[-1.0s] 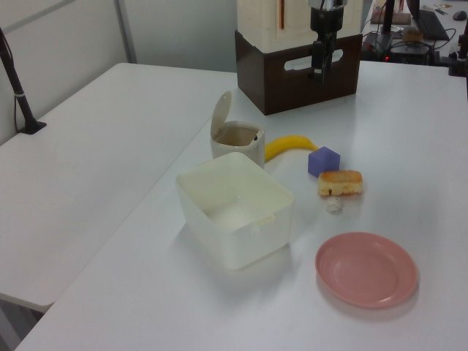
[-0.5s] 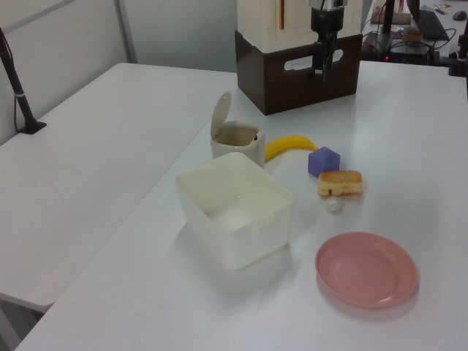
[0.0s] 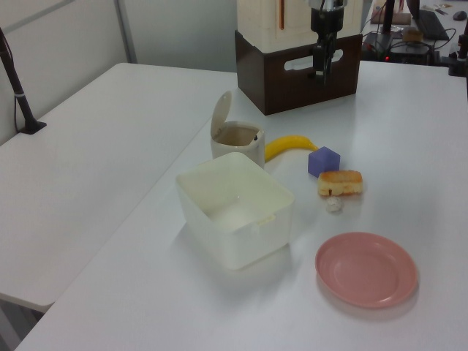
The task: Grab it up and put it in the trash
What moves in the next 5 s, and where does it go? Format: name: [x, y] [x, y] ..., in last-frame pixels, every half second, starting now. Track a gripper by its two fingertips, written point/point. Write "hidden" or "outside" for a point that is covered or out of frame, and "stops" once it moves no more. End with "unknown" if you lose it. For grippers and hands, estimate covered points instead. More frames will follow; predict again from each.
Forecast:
gripper: [326, 73]/[320, 83] [328, 87]/[325, 97] [339, 110]/[339, 120] [343, 136]/[347, 148] [343, 164]/[349, 178] [340, 186]/[345, 202] [328, 194]/[331, 210] [329, 201]/[331, 212] [318, 183]/[320, 192] [307, 149]/[308, 159] [326, 178]/[329, 188]

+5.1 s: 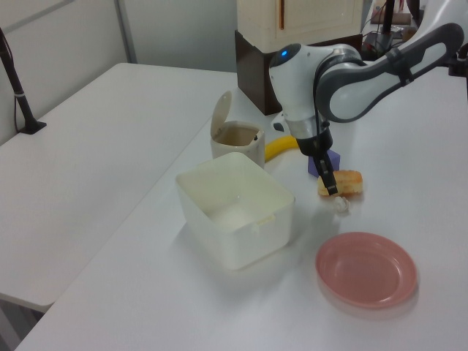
crumpled white paper ball: [341, 205] [341, 205] [341, 205] [341, 205] [341, 204] [323, 182] [290, 133] [252, 128] hidden hidden hidden
gripper: [328, 180]/[331, 190] [344, 195]/[349, 206] [346, 197]/[351, 208] [338, 197]/[343, 209] [335, 202]/[338, 209] [319, 183]/[321, 188] [286, 128]/[286, 133] [245, 122]/[242, 127] [245, 111]/[235, 124] [285, 87]/[269, 106] [312, 68]/[300, 82]

